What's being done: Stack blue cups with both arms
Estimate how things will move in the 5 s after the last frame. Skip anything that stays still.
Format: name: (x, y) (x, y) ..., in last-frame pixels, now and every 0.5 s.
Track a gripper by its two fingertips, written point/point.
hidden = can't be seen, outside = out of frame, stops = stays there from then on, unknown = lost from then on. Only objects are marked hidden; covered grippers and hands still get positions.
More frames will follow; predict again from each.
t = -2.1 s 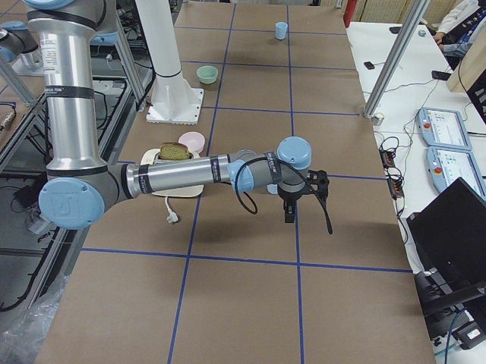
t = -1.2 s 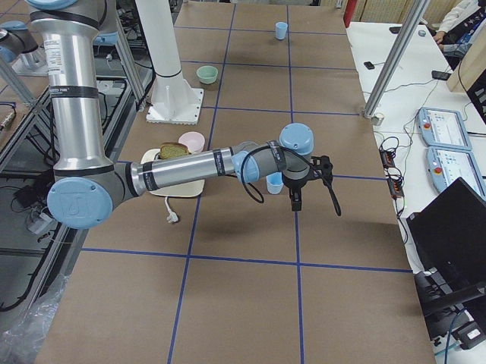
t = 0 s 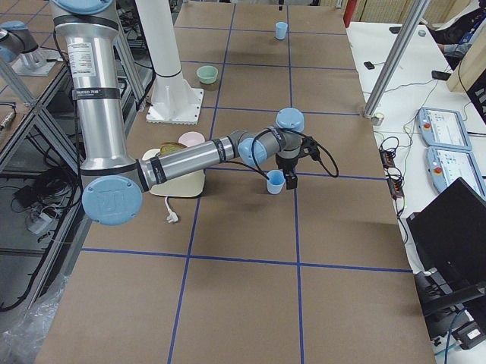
light blue cup: (281, 30) (281, 30) (281, 30) (281, 30) (281, 30) (281, 31) (283, 29) (288, 27) (284, 47) (276, 65) (267, 81)
robot's left gripper: (281, 6)/(279, 11) (284, 11)/(282, 17) (286, 16)/(284, 21) (284, 19)/(282, 24) (281, 22)/(280, 26) (279, 26)/(278, 29) (281, 27)/(281, 27) (287, 23)/(287, 23) (284, 41)/(284, 41) (274, 61)/(274, 61) (262, 80)/(262, 81)
robot's right gripper: (282, 170)/(289, 188) (279, 170)/(287, 189) (279, 170)/(287, 188) (278, 170)/(287, 188) (278, 170)/(286, 188) (278, 170)/(287, 188) (277, 170)/(286, 188) (275, 176)/(284, 193) (277, 186)/(286, 202) (277, 182)/(284, 196) (279, 187)/(280, 188)

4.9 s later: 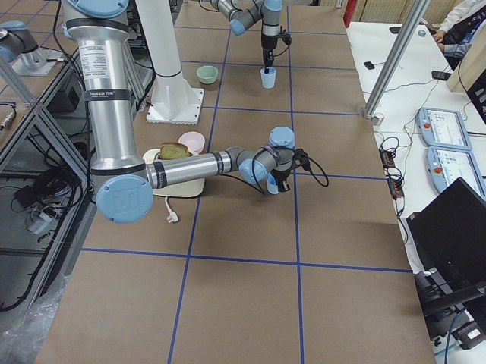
light blue cup: (275, 182) (279, 167) (284, 152) (282, 127) (279, 103) (271, 98) (264, 93) (262, 94) (263, 97) stops
light blue cup: (268, 77) (266, 88) (263, 99) (263, 102) stops
robot's left gripper: (265, 74)/(265, 74) (260, 91)/(260, 91) (260, 96)/(260, 96) (260, 98)/(260, 99) (263, 79)/(265, 85) (272, 59)/(273, 66) (277, 51)/(277, 57) stops
robot's right gripper: (278, 186)/(281, 191) (282, 181)/(283, 182) (288, 161)/(289, 161) (291, 128)/(291, 129) (282, 104)/(282, 105) (266, 91)/(267, 91) (264, 92)/(264, 93) (265, 94)/(265, 94) (267, 95)/(267, 95) (268, 92)/(270, 98) (277, 86)/(281, 100)

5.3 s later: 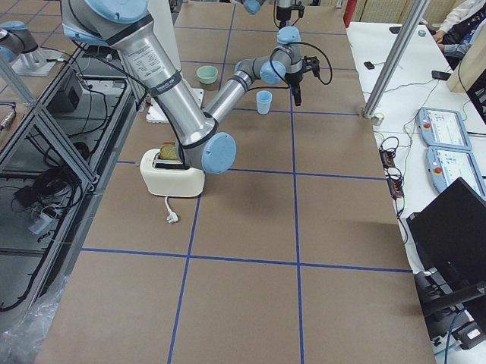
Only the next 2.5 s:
robot's left gripper: (281, 40)/(280, 47) (289, 20)/(284, 27) (290, 7)/(285, 12) (288, 1)/(284, 7) stops
robot's right gripper: (295, 91)/(298, 106) (313, 118)/(318, 133) (305, 149)/(311, 165) (298, 178)/(301, 200) (288, 209)/(287, 232) (283, 216)/(281, 240)

